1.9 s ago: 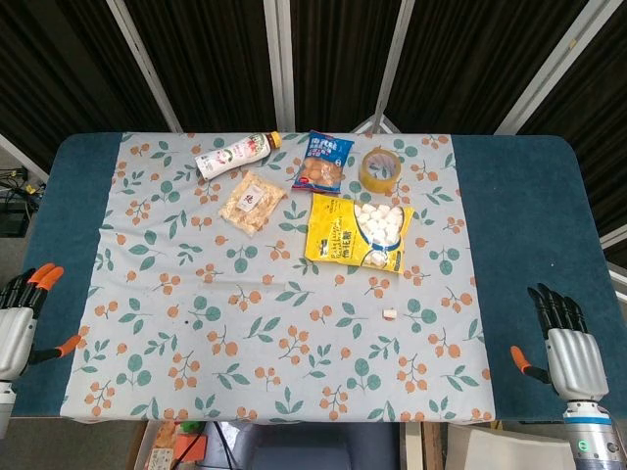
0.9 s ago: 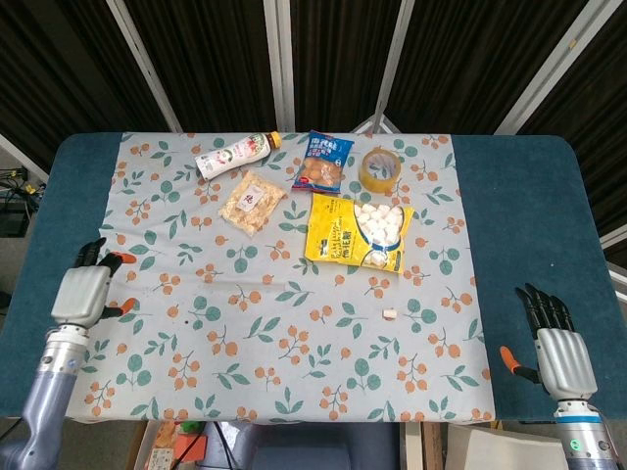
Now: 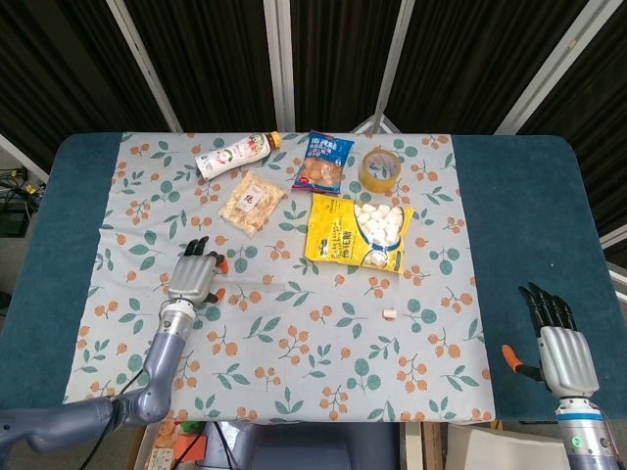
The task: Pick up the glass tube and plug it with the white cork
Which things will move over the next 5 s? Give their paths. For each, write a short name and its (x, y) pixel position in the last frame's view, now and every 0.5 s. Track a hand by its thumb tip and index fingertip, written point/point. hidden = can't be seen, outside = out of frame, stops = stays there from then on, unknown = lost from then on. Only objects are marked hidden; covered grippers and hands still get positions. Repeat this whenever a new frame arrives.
clear glass tube: (238, 285) (238, 285) (238, 285) (238, 284) (236, 276) (237, 268) (241, 259) (246, 251) stops
left robot hand: (223, 290)/(226, 272) (237, 290)/(239, 277) (240, 288)/(241, 277) (243, 286)/(245, 276) (245, 279)/(247, 269) (242, 273)/(243, 263) (237, 266)/(238, 255) (233, 256)/(235, 245) stops
right robot hand: (505, 346)/(519, 287) (505, 347)/(520, 288) (505, 347)/(521, 287) (504, 347)/(521, 287) (501, 346)/(517, 286) (490, 341)/(502, 282) (464, 332)/(468, 275) (415, 324)/(408, 285) (395, 328)/(391, 307) stops

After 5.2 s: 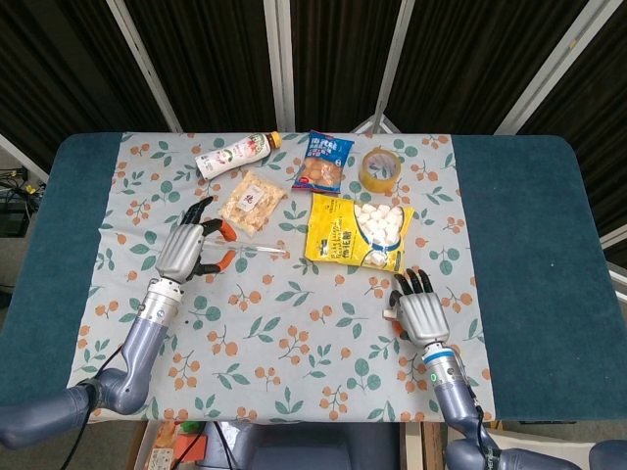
clear glass tube: (246, 247) (246, 248) (250, 249) (266, 253) (285, 247) (294, 243) (300, 243) (304, 246) (306, 246) (308, 248) (312, 250)
white cork: (390, 314) (388, 316) (388, 309) (404, 269) (392, 242) (375, 234) (364, 236) (361, 238) stops
left robot hand: (234, 252)/(235, 240) (234, 252)/(236, 241) (237, 254)/(239, 242) (257, 258)/(259, 247) (273, 252)/(274, 241) (282, 249)/(281, 239) (288, 250)/(286, 240) (292, 254)/(290, 244) (294, 254)/(292, 244) (296, 255)/(294, 245) (299, 257)/(297, 247)
right robot hand: (394, 322)/(392, 306) (391, 322)/(390, 309) (385, 314)/(390, 304) (406, 276)/(408, 262) (394, 248)/(393, 235) (379, 240)/(374, 227) (368, 242)/(361, 229) (367, 244)/(359, 231) stops

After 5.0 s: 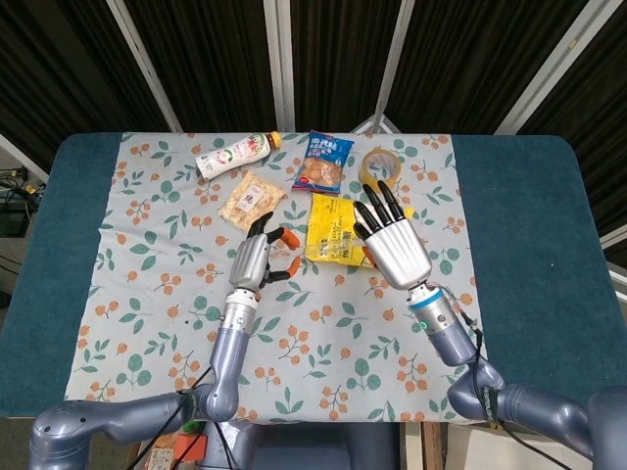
left robot hand: (299, 257)/(297, 247) (300, 257)/(298, 248) (304, 258)/(302, 248) (306, 259)/(304, 250) (307, 260)/(305, 251) (306, 261)/(304, 252) (304, 261)/(301, 252) (304, 261)/(302, 252) (305, 260)/(303, 252) (307, 260)/(305, 251) (311, 260)/(309, 252)
right robot hand: (363, 248)/(357, 235) (362, 249)/(355, 235) (362, 249)/(355, 236) (361, 249)/(354, 236) (361, 250)/(354, 237) (360, 250)/(353, 237) (358, 250)/(352, 236) (356, 250)/(350, 237) (356, 251)/(349, 237) (355, 251)/(348, 236) (354, 253)/(343, 228)

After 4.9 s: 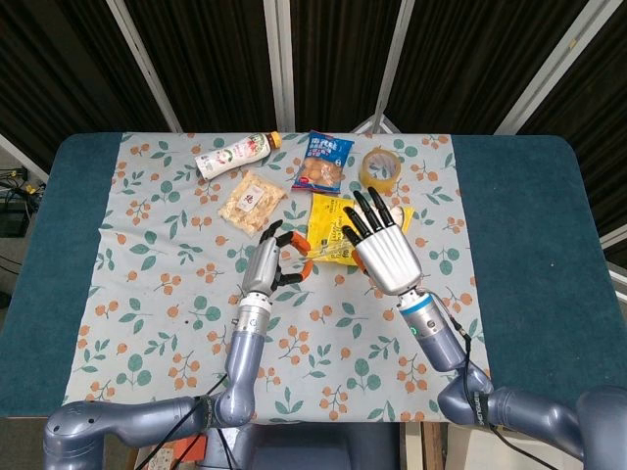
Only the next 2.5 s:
clear glass tube: (320, 254) (318, 257) (315, 269) (308, 287) (297, 296) (294, 298)
white cork: (354, 247) (361, 251) (360, 265) (351, 287) (338, 295) (332, 297)
left robot hand: (311, 260)/(309, 252) (310, 262)/(308, 253) (305, 275)/(304, 264) (295, 294)/(295, 283) (285, 304)/(285, 292) (272, 304)/(274, 287)
right robot hand: (353, 253)/(345, 233) (361, 253)/(340, 210) (371, 250)/(352, 205) (379, 246)/(363, 200) (383, 248)/(366, 201) (387, 255)/(371, 207)

